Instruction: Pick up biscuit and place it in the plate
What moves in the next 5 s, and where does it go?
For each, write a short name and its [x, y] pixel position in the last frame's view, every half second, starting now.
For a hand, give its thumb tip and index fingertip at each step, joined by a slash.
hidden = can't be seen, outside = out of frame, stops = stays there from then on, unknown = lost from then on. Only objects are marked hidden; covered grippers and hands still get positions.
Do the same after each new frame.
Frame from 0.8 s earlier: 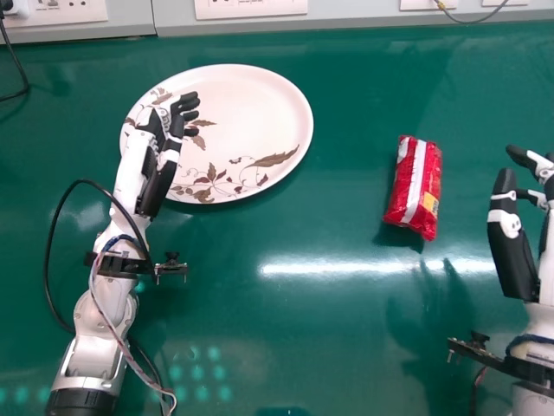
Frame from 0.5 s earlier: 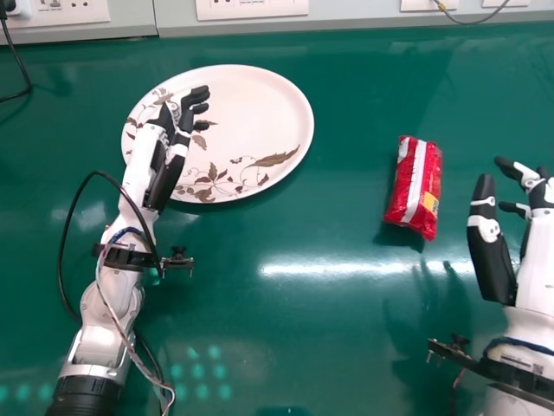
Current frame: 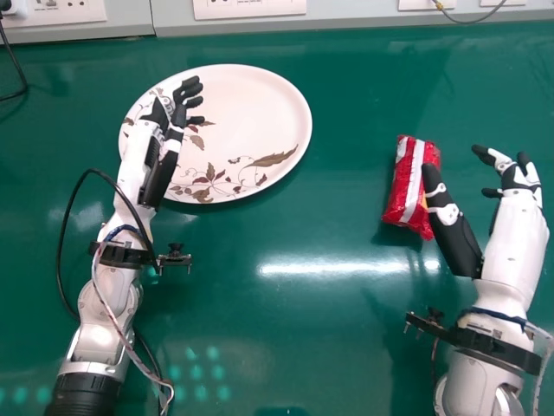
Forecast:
red biscuit packet: [415, 187] [415, 187] [415, 187] [415, 187] [415, 187] [415, 187] [416, 186] [415, 185] [412, 185] [410, 181] [417, 170]
left hand: [181, 107]/[198, 79] [179, 106]/[194, 76] [177, 106]/[191, 75] [180, 106]/[193, 74] [180, 106]/[192, 72] [180, 106]/[191, 71] [180, 106]/[190, 69] [179, 106]/[188, 68] [178, 106]/[186, 66] [176, 105]/[184, 65] [172, 103]/[179, 63]
right hand: [428, 165]/[474, 147] [396, 172]/[458, 150] [370, 178]/[446, 153] [369, 179]/[446, 157] [372, 181]/[439, 170] [383, 185]/[446, 179] [394, 192]/[460, 187] [387, 190]/[452, 183] [377, 184]/[440, 176] [376, 169]/[433, 164] [401, 149]/[439, 153]

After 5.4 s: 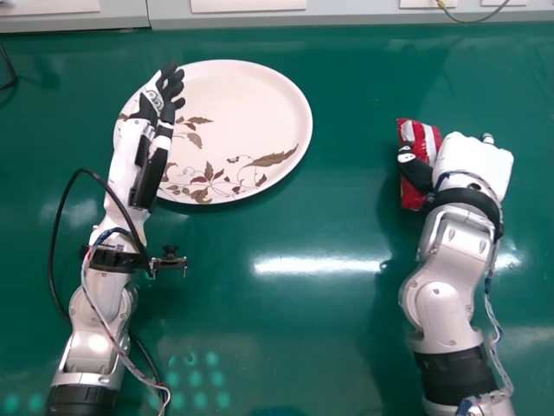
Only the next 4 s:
red biscuit packet: [421, 166] [418, 169] [409, 148] [357, 107] [266, 99] [229, 106] [223, 103] [222, 106] [221, 116]
left hand: [170, 103]/[175, 62] [171, 103]/[176, 64] [173, 103]/[178, 64] [172, 101]/[178, 63] [166, 96]/[171, 57] [158, 92]/[164, 50] stops
right hand: [405, 143]/[443, 146] [403, 146]/[441, 150] [390, 122]/[434, 116] [336, 79]/[383, 67] [242, 80]/[281, 60] [206, 95]/[236, 68] [198, 93]/[229, 63] [191, 95]/[225, 49] [185, 104]/[220, 35]

